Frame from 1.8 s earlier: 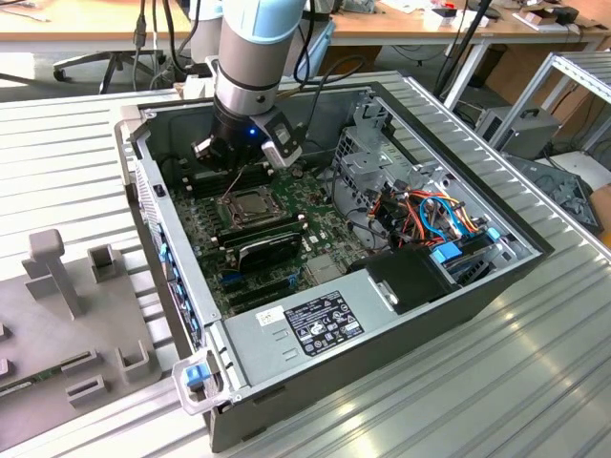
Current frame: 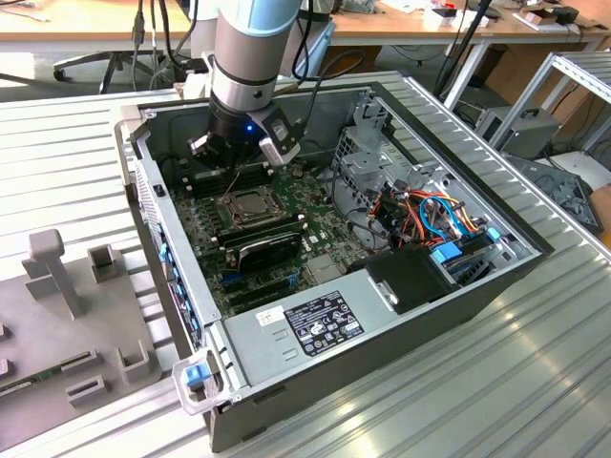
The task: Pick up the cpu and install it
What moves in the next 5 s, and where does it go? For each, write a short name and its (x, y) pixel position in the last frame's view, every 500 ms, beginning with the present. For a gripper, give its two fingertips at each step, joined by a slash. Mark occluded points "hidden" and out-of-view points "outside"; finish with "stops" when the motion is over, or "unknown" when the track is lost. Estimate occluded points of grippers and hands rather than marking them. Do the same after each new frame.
gripper: (228, 175)/(228, 175) (229, 175)/(229, 175) (232, 175)/(232, 175) (234, 175)/(233, 175) (235, 175)/(235, 175) (236, 177)/(236, 177) (236, 178)/(236, 178) (239, 178)/(239, 178) stops

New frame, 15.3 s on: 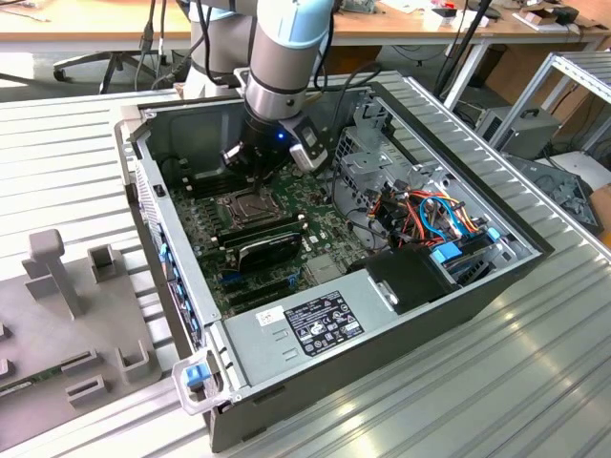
gripper: (255, 185)/(255, 185) (255, 182)/(255, 182) (256, 179)/(255, 180) (248, 181)/(247, 181) (240, 183)/(240, 183) (240, 181)/(240, 181) (242, 173)/(241, 173) stops

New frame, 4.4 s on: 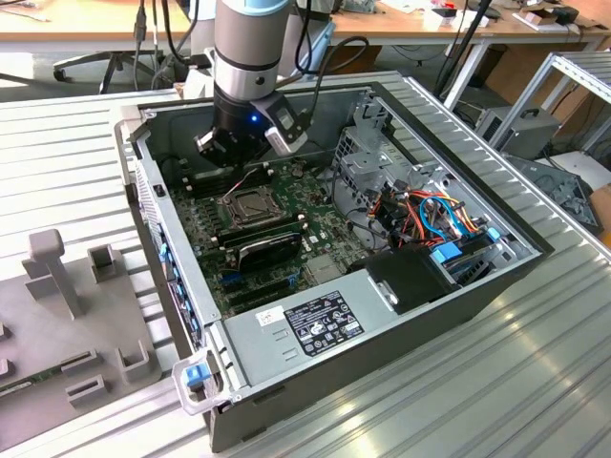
gripper: (236, 175)/(236, 175) (237, 174)/(236, 174) (238, 176)/(238, 176) (247, 182)/(247, 182) stops

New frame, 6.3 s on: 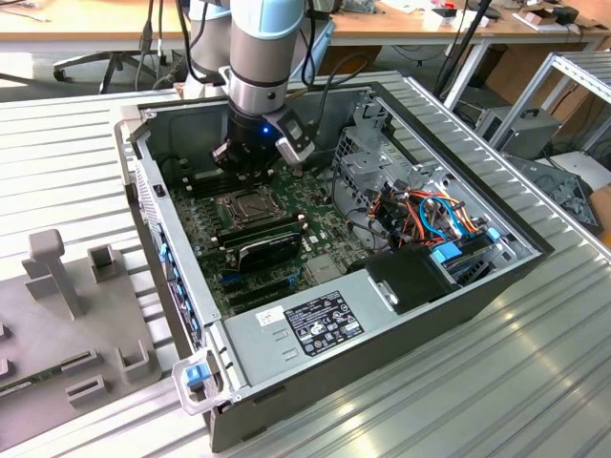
gripper: (248, 183)/(248, 183) (249, 179)/(248, 179) (246, 178)/(246, 178) (242, 177)/(242, 177) (242, 177)/(242, 177) stops

